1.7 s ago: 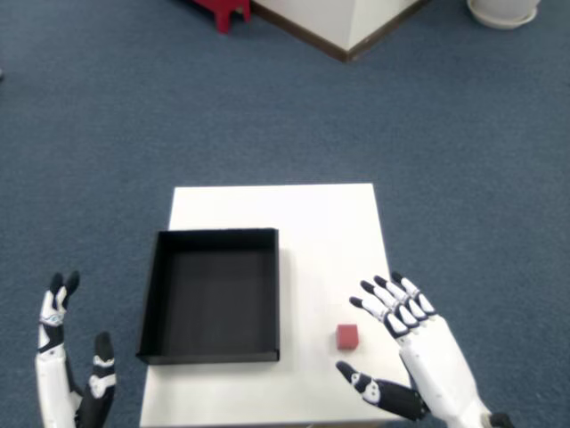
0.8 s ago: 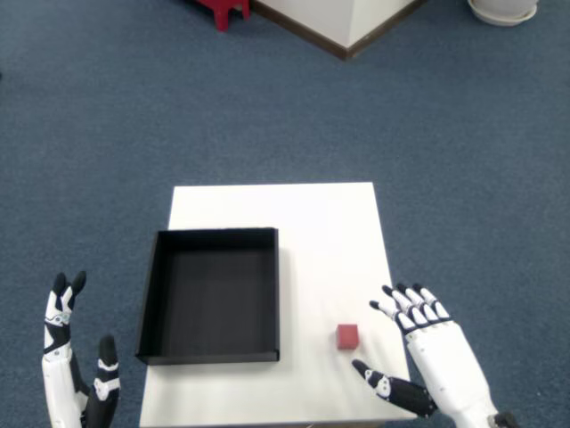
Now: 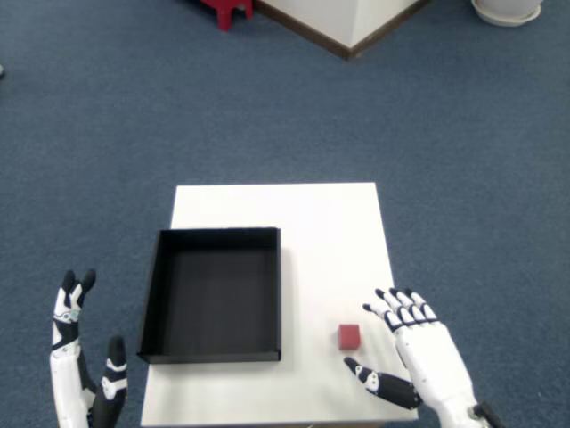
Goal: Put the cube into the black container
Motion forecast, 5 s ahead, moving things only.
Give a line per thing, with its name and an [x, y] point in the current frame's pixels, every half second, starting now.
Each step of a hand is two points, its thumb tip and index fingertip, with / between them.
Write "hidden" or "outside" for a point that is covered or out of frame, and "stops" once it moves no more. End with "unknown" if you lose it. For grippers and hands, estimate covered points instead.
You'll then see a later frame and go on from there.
red cube: [347, 337] [347, 337] [347, 337] [347, 337] [347, 337] [347, 337] [347, 337] [346, 338] [344, 345] [347, 352] [351, 354]
left robot hand: [117, 337]/[69, 272] [122, 334]/[76, 266] [128, 330]/[82, 260] [133, 329]/[88, 258] [139, 332]/[94, 260] [145, 335]/[100, 262] stops
right robot hand: [346, 358]/[364, 306] [345, 357]/[363, 307] [344, 355]/[362, 307] [343, 355]/[361, 310] [345, 358]/[362, 315] [346, 360]/[364, 320] [342, 363]/[359, 323] [335, 364]/[349, 323] [331, 362]/[343, 326] [333, 359]/[347, 336] [337, 359]/[353, 340]

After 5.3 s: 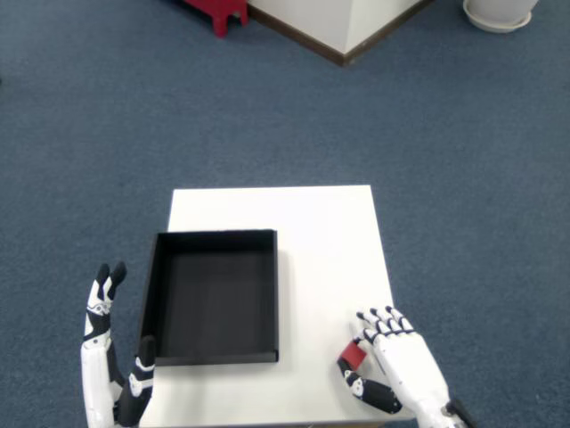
red cube: [353, 356] [349, 353] [318, 334] [291, 325] [263, 312] [225, 300] [219, 299] [203, 293] [221, 295] [227, 294] [227, 294]
left robot hand: [150, 337]/[105, 265] [145, 337]/[101, 264] [134, 339]/[90, 264] [126, 345]/[80, 273] [122, 350]/[76, 279] [127, 361]/[82, 293] [131, 376]/[85, 313] [133, 378]/[88, 315] [134, 379]/[90, 317] [126, 381]/[81, 317] [113, 383]/[67, 319]
right robot hand: [339, 359]/[355, 342] [336, 358]/[352, 340] [305, 340]/[319, 317] [281, 333]/[291, 308] [252, 320]/[265, 292] [212, 308]/[226, 282] [204, 309]/[218, 282] [190, 304]/[201, 276] [203, 309]/[197, 267] [222, 315]/[225, 265] [314, 329]/[326, 274]

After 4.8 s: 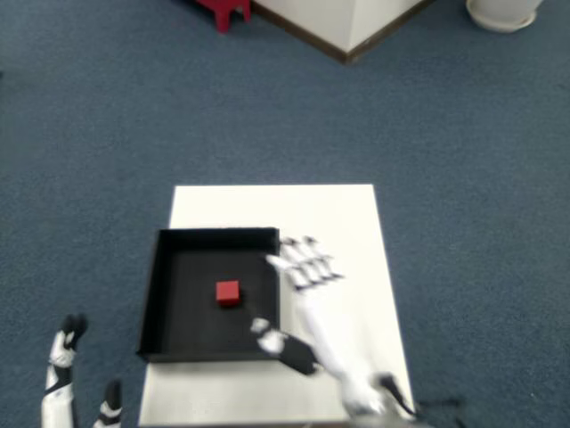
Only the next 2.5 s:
left robot hand: [115, 381]/[69, 317] [110, 386]/[63, 322] [107, 375]/[63, 317] [108, 368]/[69, 318] [109, 367]/[74, 320] [113, 372]/[77, 328]
right robot hand: [246, 321]/[260, 255] [415, 342]/[424, 302] [435, 336]/[433, 298] [433, 334]/[430, 301] [418, 337]/[418, 305] [421, 346]/[422, 314]

